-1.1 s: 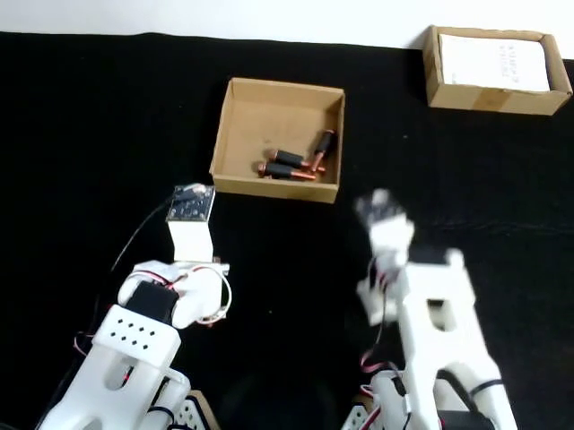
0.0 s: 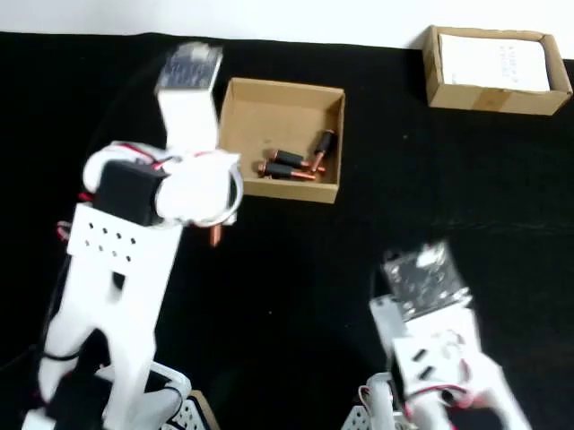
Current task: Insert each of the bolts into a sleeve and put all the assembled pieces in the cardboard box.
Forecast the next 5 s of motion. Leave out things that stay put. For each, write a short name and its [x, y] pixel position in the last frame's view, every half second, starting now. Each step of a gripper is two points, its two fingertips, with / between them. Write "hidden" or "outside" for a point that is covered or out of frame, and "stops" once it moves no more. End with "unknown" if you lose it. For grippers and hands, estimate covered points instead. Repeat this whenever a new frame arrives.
copper bolt: [217, 209] [283, 150] [332, 162] [340, 182] [337, 199] [335, 216] [340, 227] [357, 198] hidden hidden hidden
black sleeve: [392, 262] [342, 234] hidden hidden hidden [335, 228] [340, 230] [358, 196] hidden hidden hidden
left gripper: [209, 193]/[226, 194] [276, 139]/[292, 143] [326, 152]/[343, 161] [334, 172]/[351, 181] [332, 189]/[349, 198] [329, 206]/[347, 215] [294, 236]/[332, 258] [202, 249]/[243, 254] [154, 254]/[188, 247] [155, 258]/[186, 252] [152, 261]/[181, 252]
right gripper: [382, 267]/[402, 260] [332, 237]/[353, 232] [321, 233]/[341, 228] [321, 233]/[342, 228] [323, 232]/[344, 228] [325, 232]/[345, 228] [330, 231]/[351, 227] [347, 196]/[370, 193] [341, 147]/[361, 142] [321, 135]/[342, 126] [309, 144]/[331, 130]

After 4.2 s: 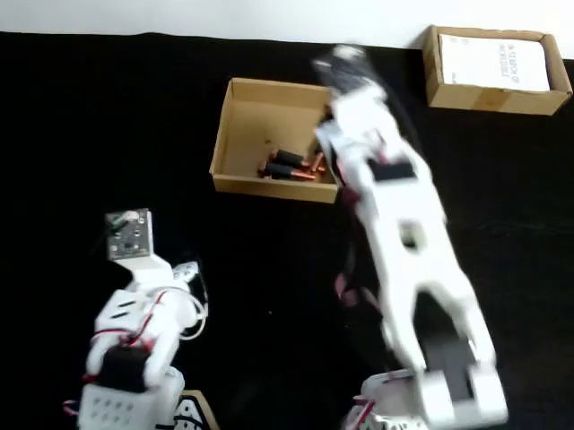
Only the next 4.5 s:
left gripper: [156, 256]/[189, 252] [154, 259]/[184, 252] [151, 263]/[178, 252] [149, 265]/[174, 252] [149, 265]/[174, 252] [143, 265]/[164, 257] [137, 264]/[154, 262] [135, 264]/[152, 263] [139, 264]/[156, 264] [153, 265]/[170, 266]
right gripper: [329, 130]/[349, 123] [316, 139]/[338, 128] [304, 148]/[327, 132] [302, 159]/[330, 141] [348, 181]/[387, 162] [360, 219]/[395, 207] [372, 257]/[403, 252] [380, 276]/[404, 272] [392, 276]/[408, 275] [392, 276]/[408, 275]

